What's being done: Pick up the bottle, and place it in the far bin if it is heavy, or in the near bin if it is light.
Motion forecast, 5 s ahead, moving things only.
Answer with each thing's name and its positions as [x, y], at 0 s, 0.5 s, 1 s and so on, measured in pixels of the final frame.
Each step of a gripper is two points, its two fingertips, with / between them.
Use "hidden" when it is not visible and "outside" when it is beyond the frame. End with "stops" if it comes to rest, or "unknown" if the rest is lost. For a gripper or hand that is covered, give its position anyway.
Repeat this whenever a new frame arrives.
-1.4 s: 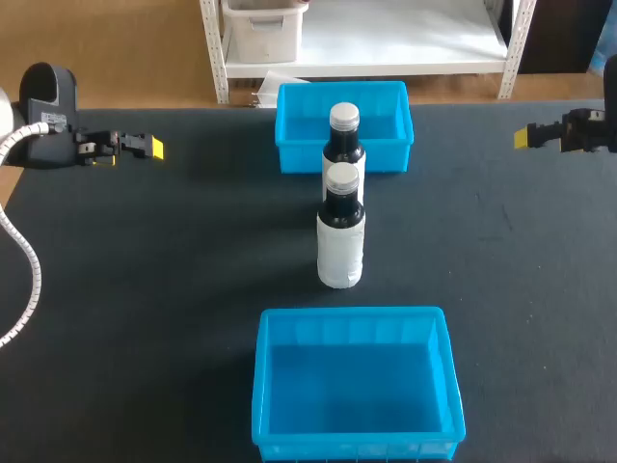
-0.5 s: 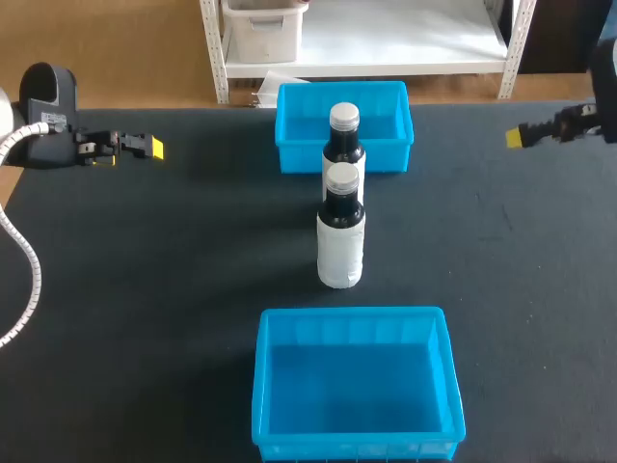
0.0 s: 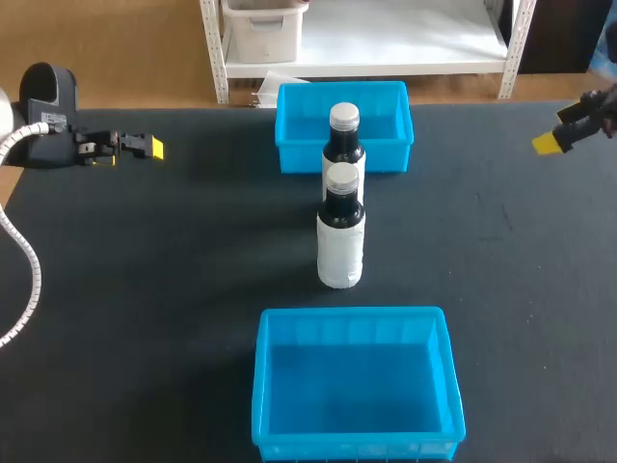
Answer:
robot's right gripper: [537, 147]/[560, 122] [519, 163]/[512, 125] [475, 175]/[458, 137] [427, 198]/[416, 157] [384, 211]/[377, 172] [359, 223]/[353, 184] [344, 225]/[340, 185] [337, 226]/[334, 187] [335, 222]/[333, 190] [333, 212]/[332, 192] [333, 216]/[331, 192]

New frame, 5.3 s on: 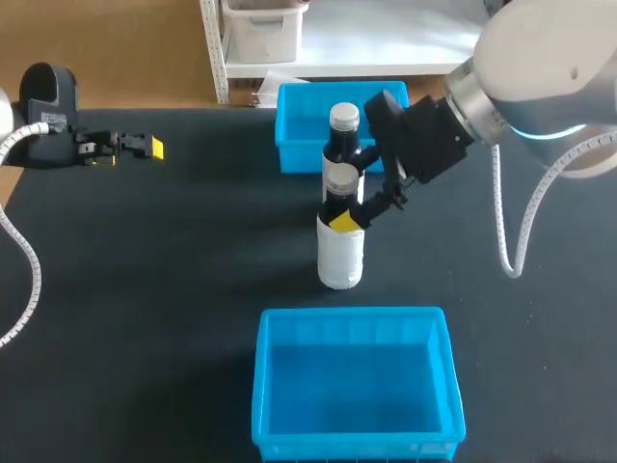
dark bottle with white label and cap: [340, 230] [340, 230] [340, 230] [340, 230] [340, 230] [343, 226] [346, 221] [359, 202] [380, 178] [416, 141] [448, 118]
robot's right gripper: [334, 227]/[331, 188] [336, 229]/[333, 189] [335, 228]/[333, 187] [333, 214]/[332, 194] [332, 214]/[331, 194] [335, 211]/[334, 192] [337, 204]/[335, 183] [347, 185]/[345, 163] [369, 158]/[367, 138] [407, 119]/[406, 99] [463, 92]/[463, 73]

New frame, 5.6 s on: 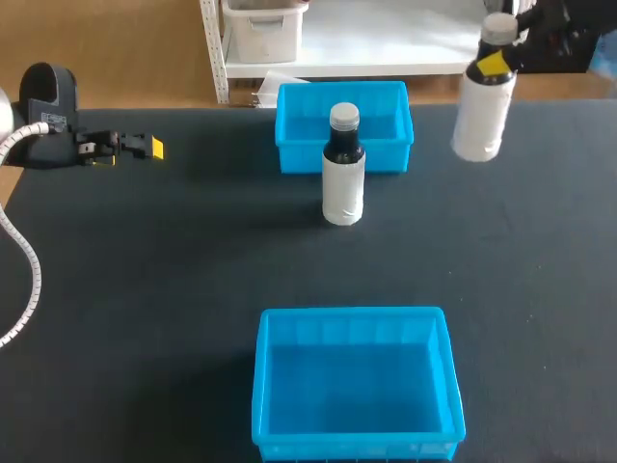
dark bottle with white label and cap: [486, 92] [436, 74] [386, 57] [353, 60] [330, 71] [320, 83] [318, 92] stops
robot's right gripper: [480, 68]/[481, 49] [431, 32]/[432, 14] [378, 30]/[378, 13] [342, 38]/[344, 22] [318, 51]/[321, 33] [308, 67]/[313, 51] [306, 75]/[313, 59] [308, 77]/[317, 57] [321, 73]/[339, 41] [380, 72]/[389, 45] [433, 84]/[430, 60]

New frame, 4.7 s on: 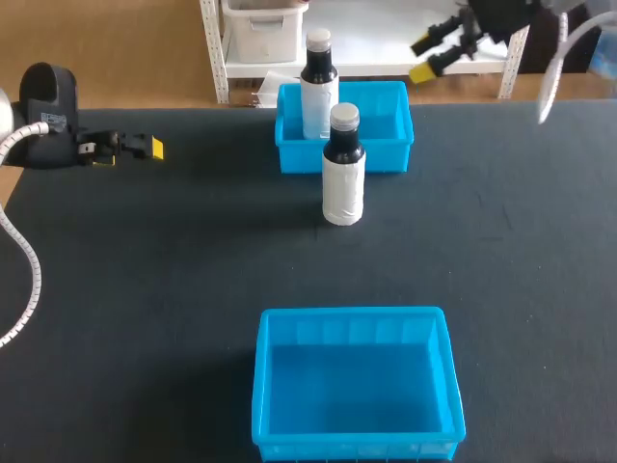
robot's right gripper: [409, 78]/[411, 53] [437, 95]/[431, 70] [422, 127]/[413, 100] [393, 143]/[387, 109] [368, 156]/[364, 119] [353, 157]/[348, 122] [342, 157]/[338, 124] [337, 159]/[333, 126] [336, 151]/[333, 130] [335, 147]/[333, 132] [339, 145]/[337, 129]

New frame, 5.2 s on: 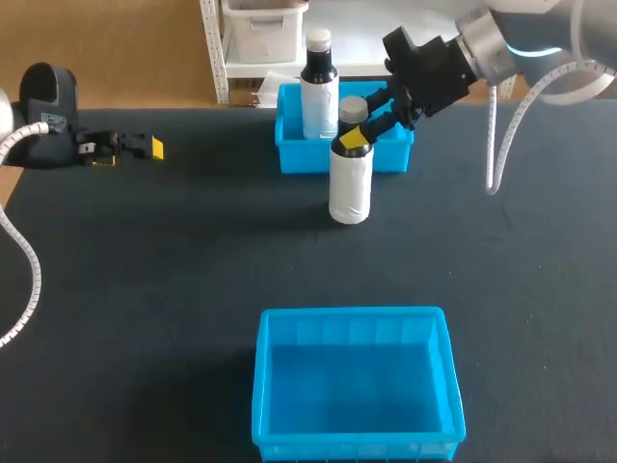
dark bottle with white label and cap: [351, 163] [378, 138] [404, 113] [431, 82] [447, 56] [417, 54] [387, 53] [377, 65] [371, 79] [368, 87] [369, 89]
robot's right gripper: [343, 142]/[341, 127] [362, 125]/[360, 110] [395, 93]/[394, 76] [428, 55]/[429, 39] [442, 28]/[445, 12] [405, 19]/[409, 5] [376, 27]/[380, 13] [362, 44]/[367, 30] [359, 58]/[365, 44] [358, 66]/[364, 53] [359, 69]/[365, 56]

